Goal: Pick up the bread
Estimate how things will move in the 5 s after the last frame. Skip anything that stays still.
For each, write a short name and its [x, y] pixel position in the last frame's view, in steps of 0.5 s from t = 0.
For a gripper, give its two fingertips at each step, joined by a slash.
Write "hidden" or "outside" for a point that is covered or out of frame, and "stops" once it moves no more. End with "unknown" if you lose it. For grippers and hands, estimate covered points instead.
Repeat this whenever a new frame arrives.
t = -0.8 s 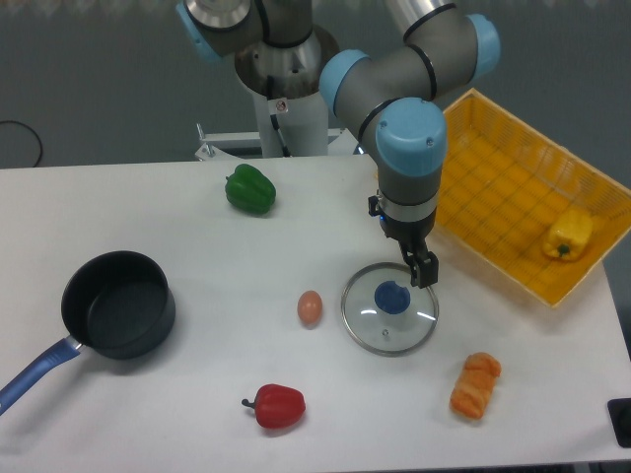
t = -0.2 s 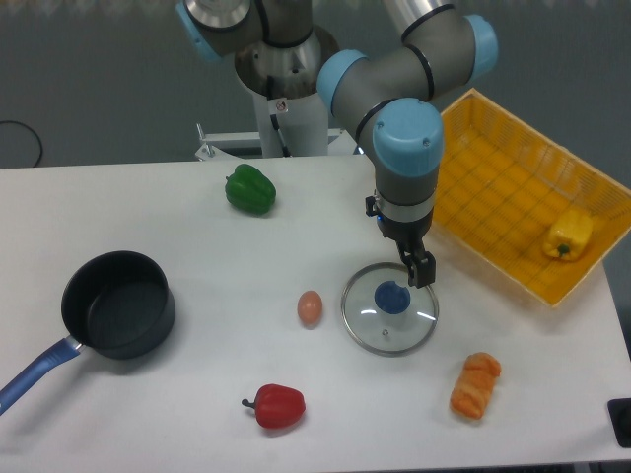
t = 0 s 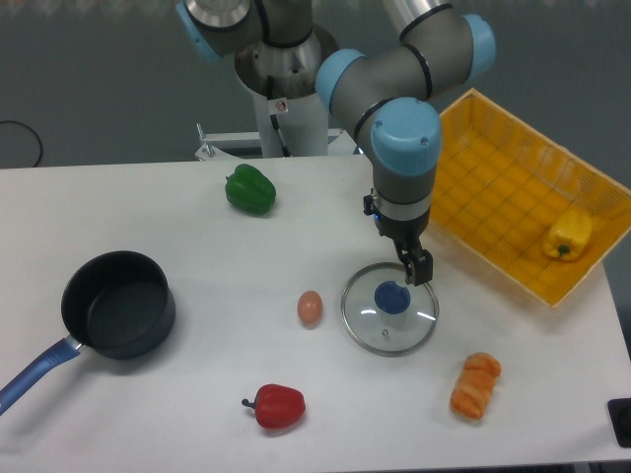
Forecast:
gripper: [412, 281]/[387, 236] [409, 270]/[368, 237] [379, 281]/[332, 254] [413, 300]/[362, 275] [492, 321]/[437, 299] [523, 350]/[467, 326] [517, 366]/[464, 341] [503, 374]/[453, 347] [499, 376]/[450, 349] [502, 379]/[453, 352] [498, 379]/[463, 358]

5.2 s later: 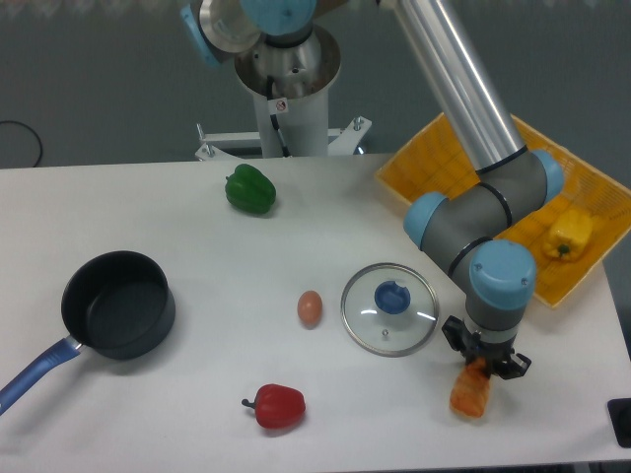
orange-brown bread loaf: [474, 385] [473, 380] [396, 375] [318, 370] [220, 345] [142, 316] [118, 295] stops
gripper: [493, 376]/[467, 361] [488, 371]/[474, 363] [456, 358]/[440, 350] [347, 359]/[331, 351] [235, 323]/[220, 314] [153, 304]/[139, 294] [138, 279]/[126, 269] [130, 283]/[118, 271] [133, 293]/[117, 277] [136, 300]/[105, 268] [137, 298]/[105, 267]

